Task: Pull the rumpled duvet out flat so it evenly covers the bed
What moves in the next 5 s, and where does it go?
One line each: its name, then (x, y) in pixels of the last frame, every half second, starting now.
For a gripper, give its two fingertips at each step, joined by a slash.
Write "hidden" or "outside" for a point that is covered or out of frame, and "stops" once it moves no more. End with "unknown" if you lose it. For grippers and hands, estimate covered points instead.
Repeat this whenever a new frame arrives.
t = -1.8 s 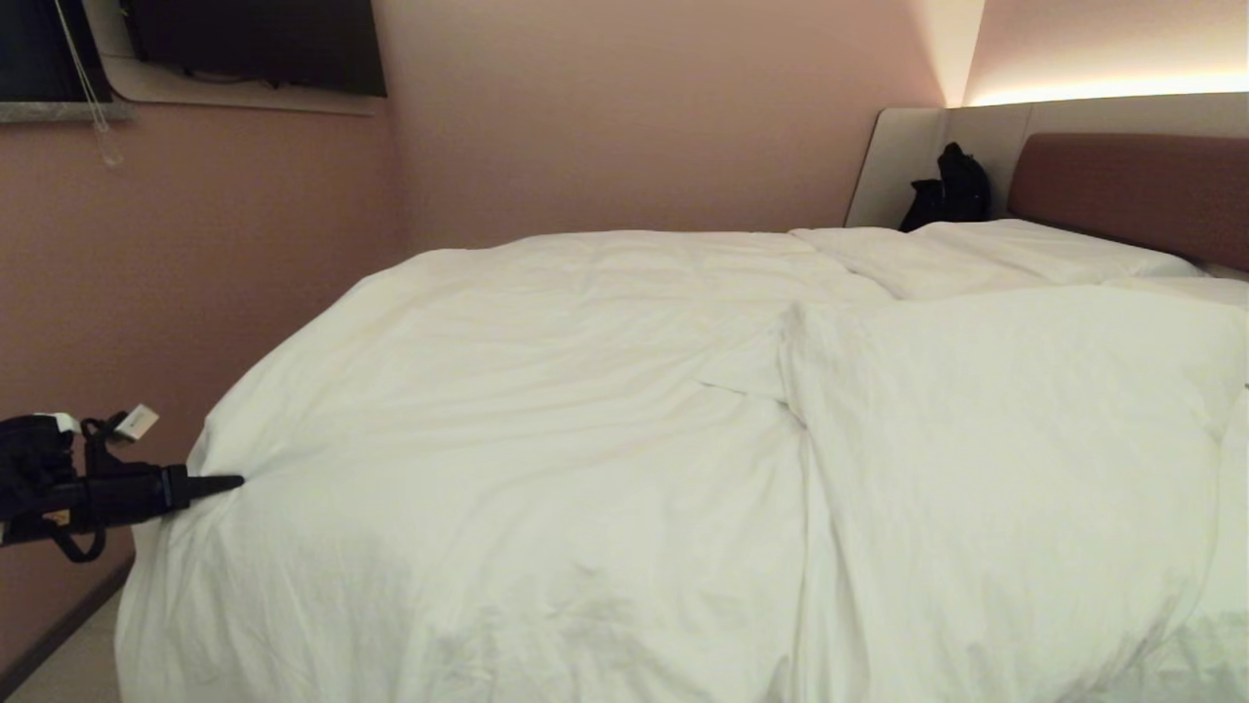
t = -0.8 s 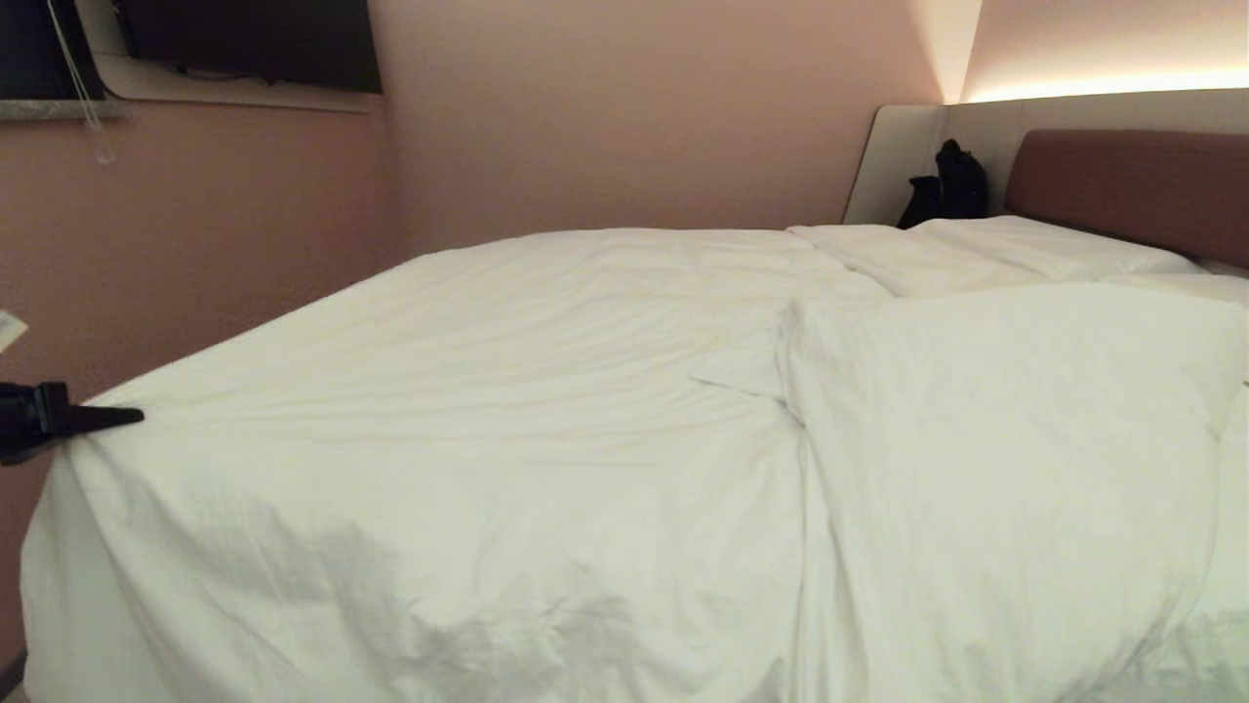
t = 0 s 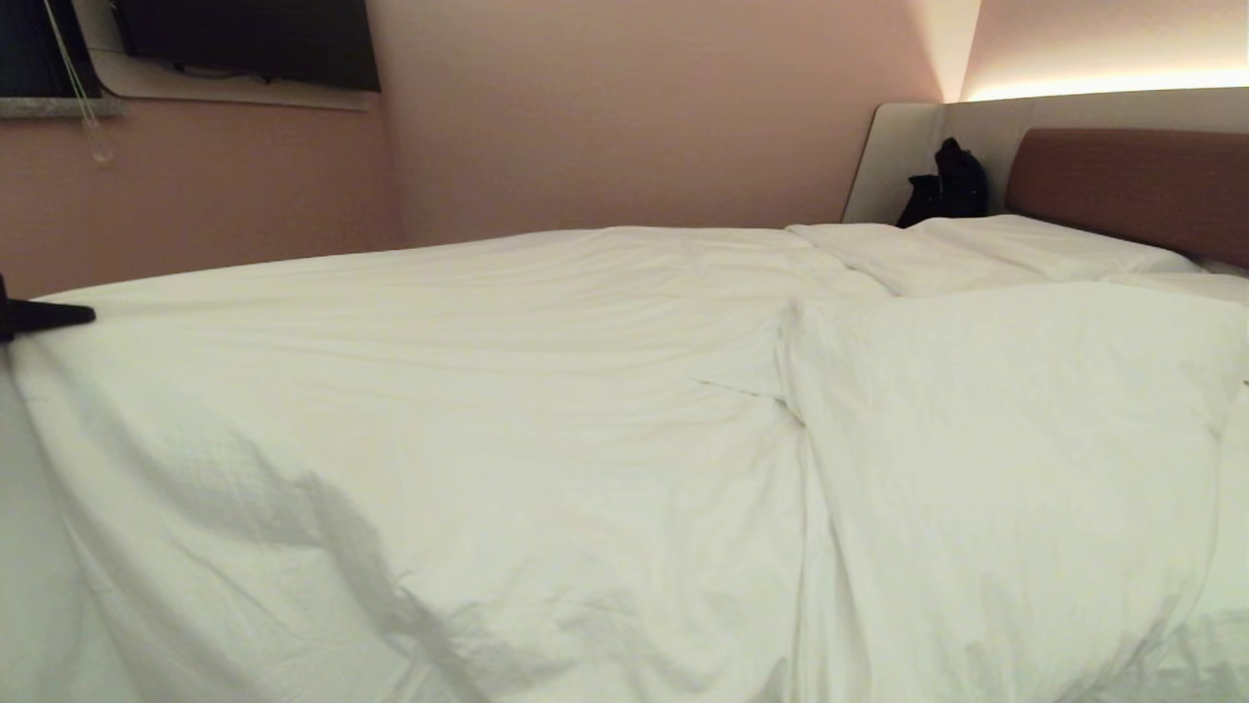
white duvet: (609, 461) (629, 469) (649, 477) (646, 477) (647, 476) (653, 476) stops
robot's left gripper: (61, 319)/(64, 318) (89, 433)/(93, 432) (130, 478)/(133, 477) (153, 461)/(156, 460) (174, 441)/(185, 437) (140, 479)/(190, 470) (109, 514)/(183, 504) (71, 504)/(156, 492) (2, 421)/(84, 403) (30, 371)/(33, 370) (2, 382)/(6, 381)

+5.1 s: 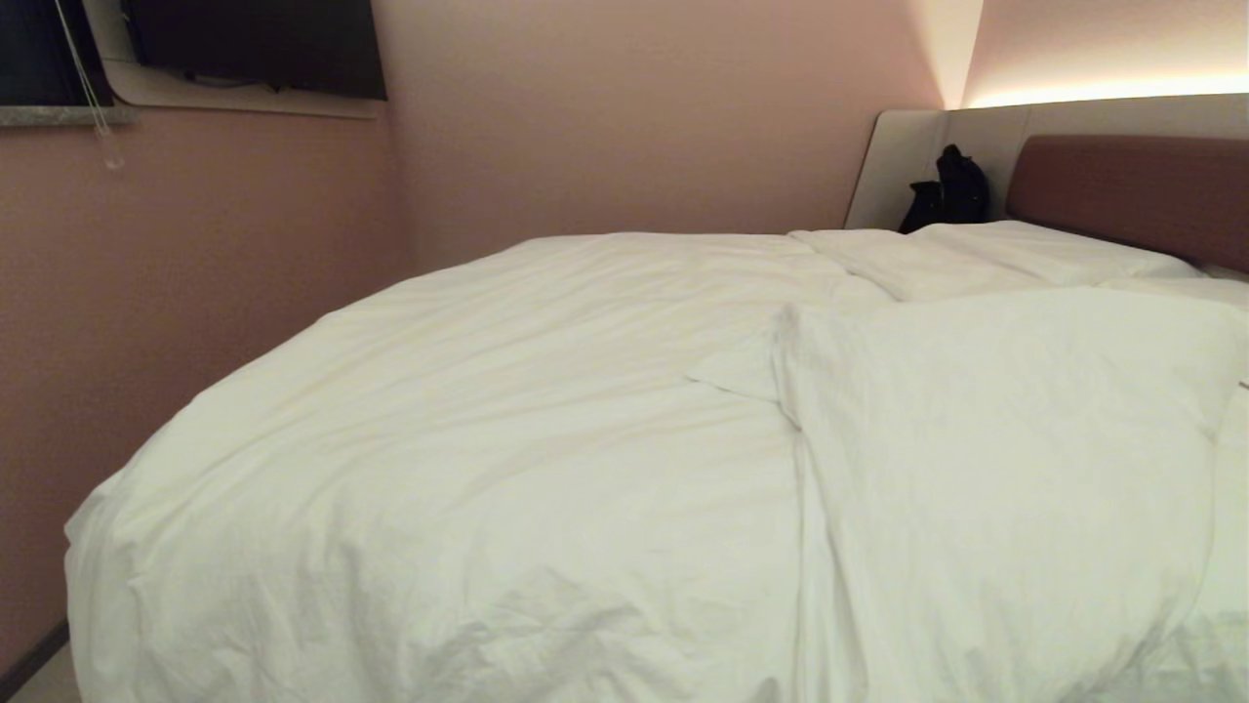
white duvet: (660, 478) (660, 478) (660, 478) (660, 478) (660, 478) (660, 478) (658, 477) (655, 474) (651, 472) (644, 466) (632, 462)

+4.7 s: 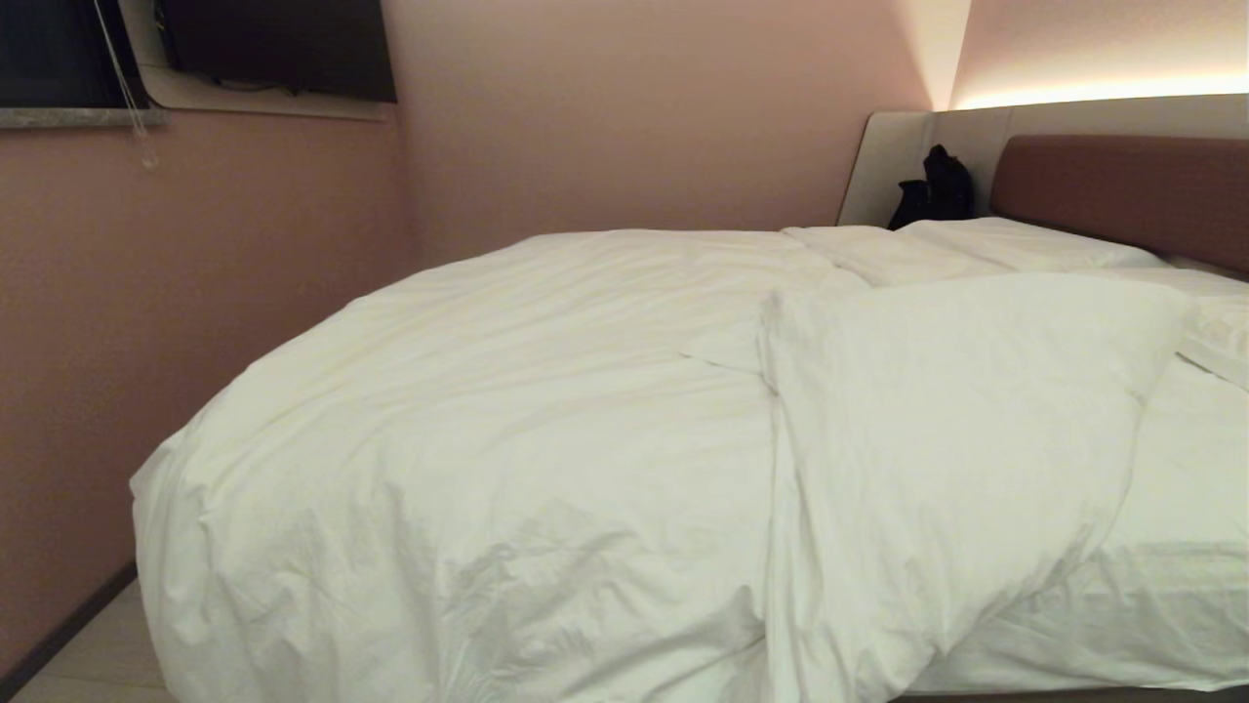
white duvet: (640, 463) (623, 462) (574, 460) (516, 458) (473, 456) (441, 455) stops
robot's right gripper: outside outside outside outside outside outside outside outside outside outside (1094, 286)/(1095, 286)

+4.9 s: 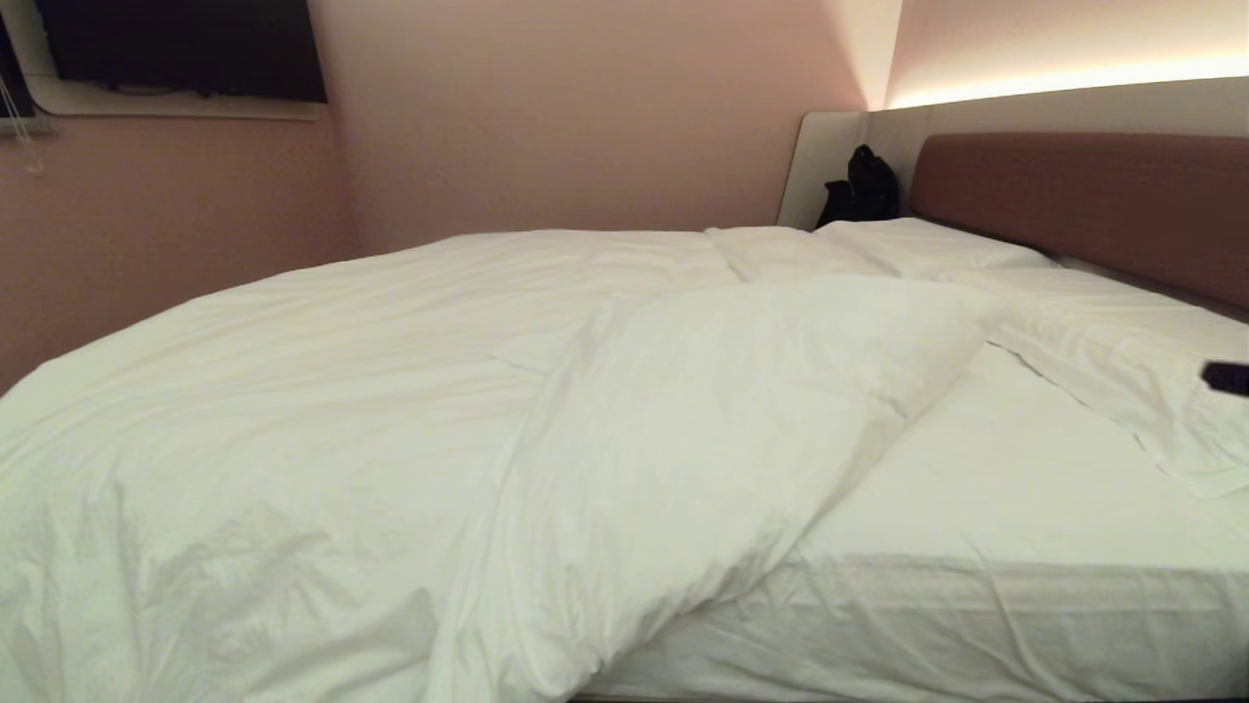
robot's right gripper: (1199, 363)/(1199, 363) (852, 240)/(852, 240) (715, 321)/(716, 321) (678, 376)/(678, 376) (616, 398)/(658, 392) (585, 443)/(646, 417) (591, 469)/(654, 437) (610, 489)/(666, 461) (628, 481)/(658, 466) (636, 458)/(649, 452) (643, 407)/(643, 407)

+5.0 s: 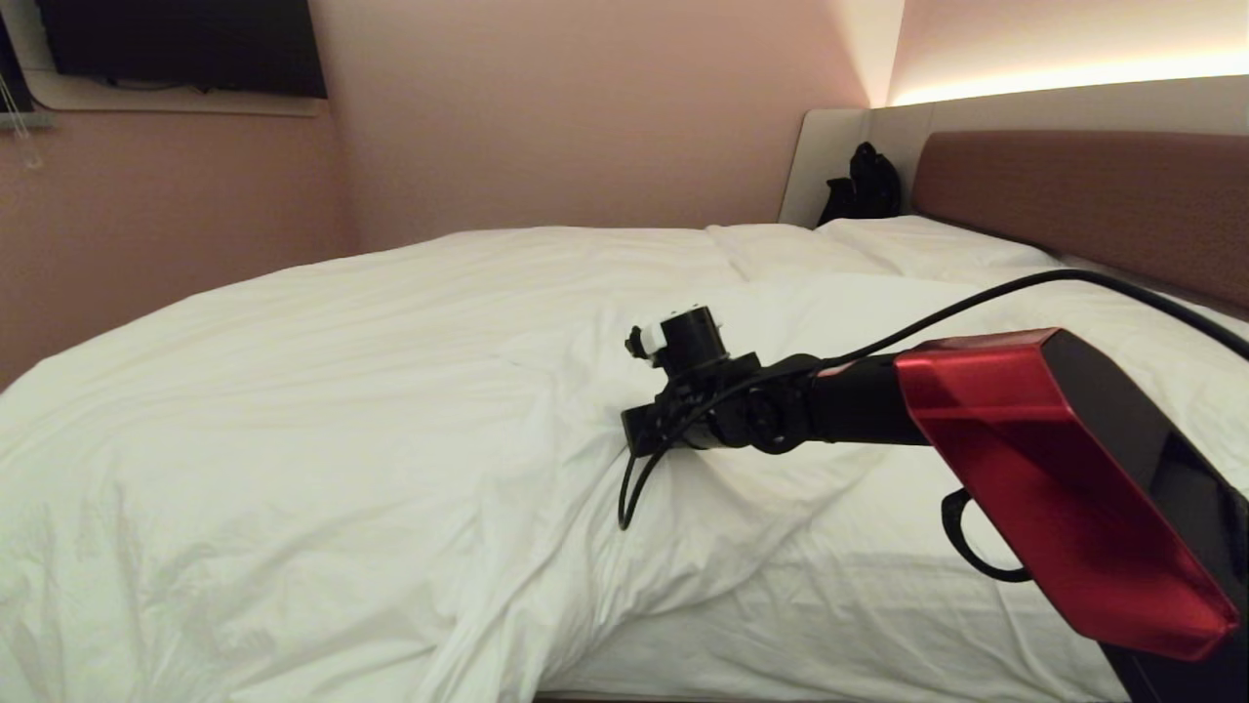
white duvet: (435, 451) (435, 451) (444, 456) (458, 462) (466, 465) stops
robot's right gripper: (643, 407)/(643, 407) (663, 384)/(664, 384) (774, 465)/(775, 464) (876, 508)/(877, 508) (875, 559)/(875, 558) (817, 600)/(839, 589) (767, 601)/(840, 563) (701, 475)/(790, 445) (697, 357)/(699, 356) (647, 359)/(648, 359) (639, 391)/(639, 391)

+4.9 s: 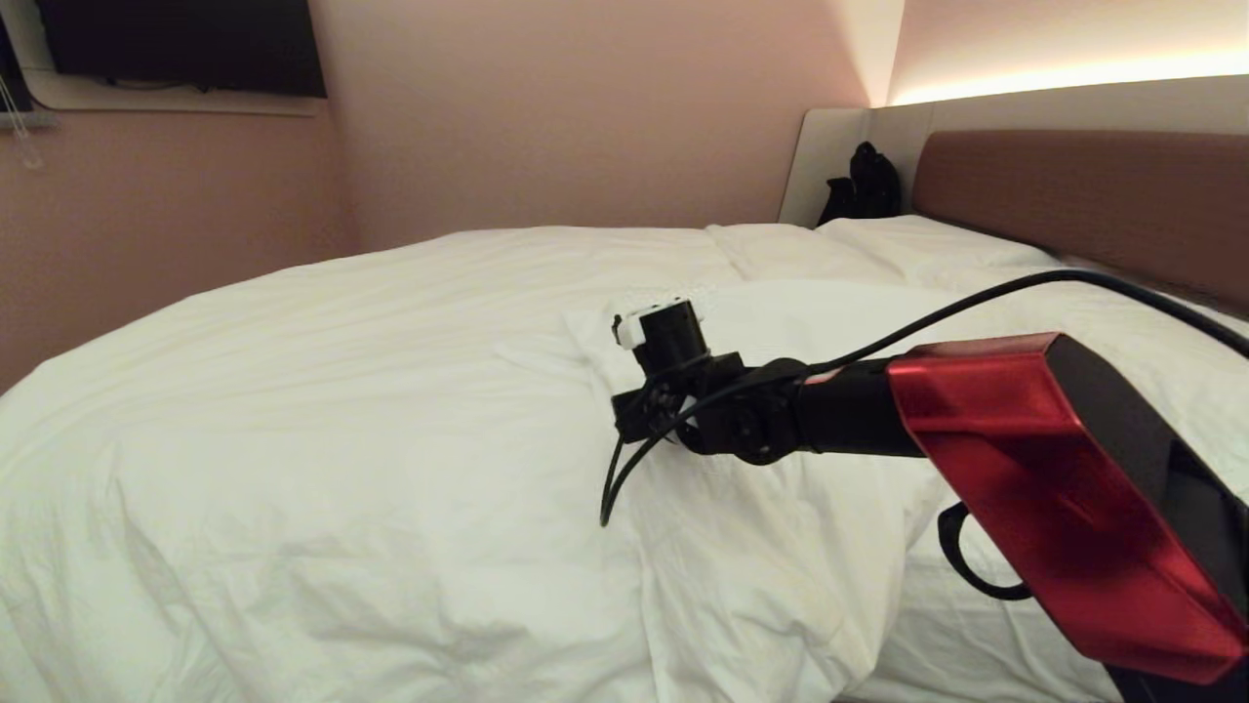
robot's right gripper: (640, 384)/(640, 384) (638, 399)/(638, 399) (622, 404)/(655, 392) (612, 416)/(670, 391) (633, 423)/(696, 393) (657, 412)/(722, 380) (684, 410)/(728, 389) (705, 401)/(707, 400) (709, 376)/(711, 375) (741, 363)/(743, 362) (852, 373)/(854, 372)

